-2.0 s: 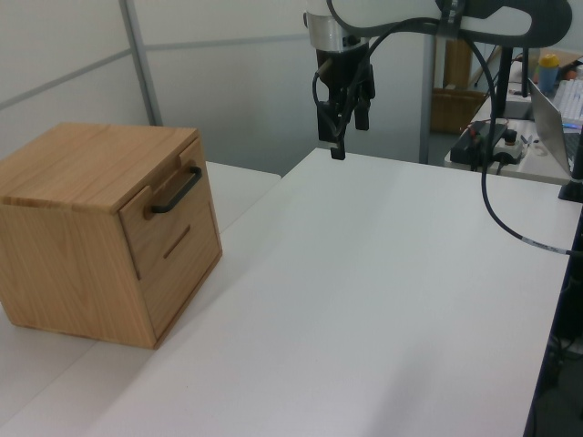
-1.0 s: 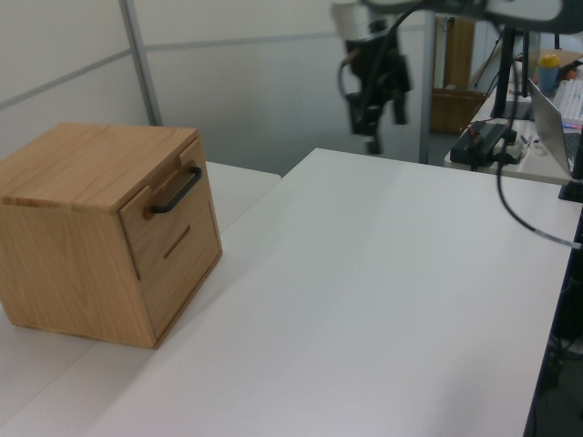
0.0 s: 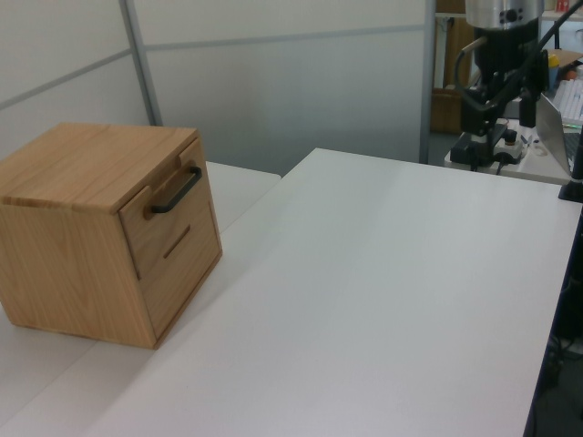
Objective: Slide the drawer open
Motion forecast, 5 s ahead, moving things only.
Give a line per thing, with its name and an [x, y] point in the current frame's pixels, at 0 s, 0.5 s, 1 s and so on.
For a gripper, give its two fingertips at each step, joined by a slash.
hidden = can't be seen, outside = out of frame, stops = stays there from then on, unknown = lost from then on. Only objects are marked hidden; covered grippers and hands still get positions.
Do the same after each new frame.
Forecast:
wooden drawer with black handle: [117, 202] [117, 202] [117, 202] [117, 202] [117, 202] [117, 202] [117, 202] [124, 203] [128, 204] [157, 207] [184, 210]
gripper: [525, 128]/[483, 155] [471, 152]/[414, 155] [388, 182]/[338, 161] [289, 203]/[248, 174] [235, 203]/[200, 171] [210, 207]/[178, 175] [199, 205]/[181, 189] [190, 198]/[184, 192] [194, 198]/[187, 192] [229, 201]/[222, 197] [263, 203]/[255, 201]

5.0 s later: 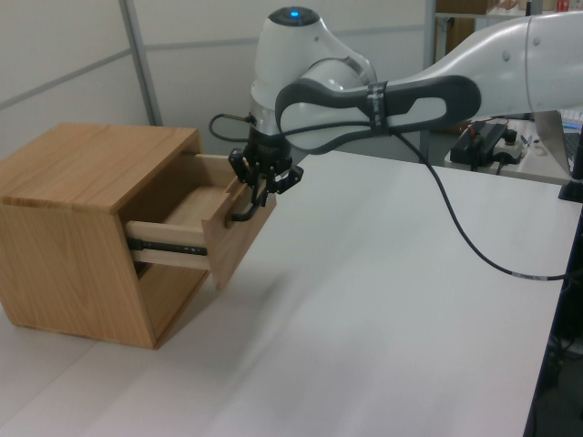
wooden drawer with black handle: [184, 210] [217, 214] [227, 215] stops
gripper: [263, 203]/[255, 201] [301, 206]/[292, 204] [315, 205]/[306, 205] [324, 191]/[308, 189] [331, 162]/[289, 161] [337, 153]/[294, 167] [342, 156]/[317, 183] [338, 165]/[317, 192] stops

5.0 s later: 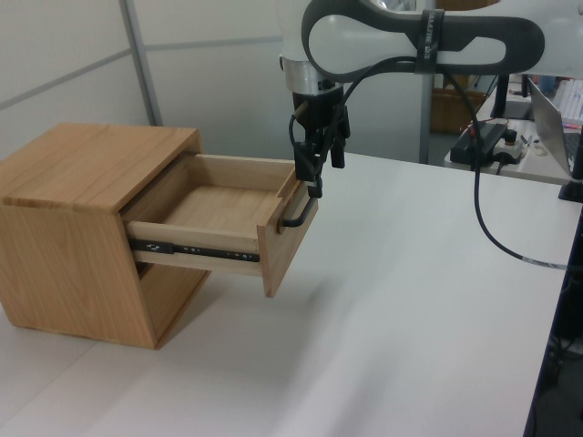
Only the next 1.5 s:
gripper: [337, 168]/[316, 195] [335, 171]/[313, 198] [330, 174]/[309, 202] [329, 177]/[308, 204]

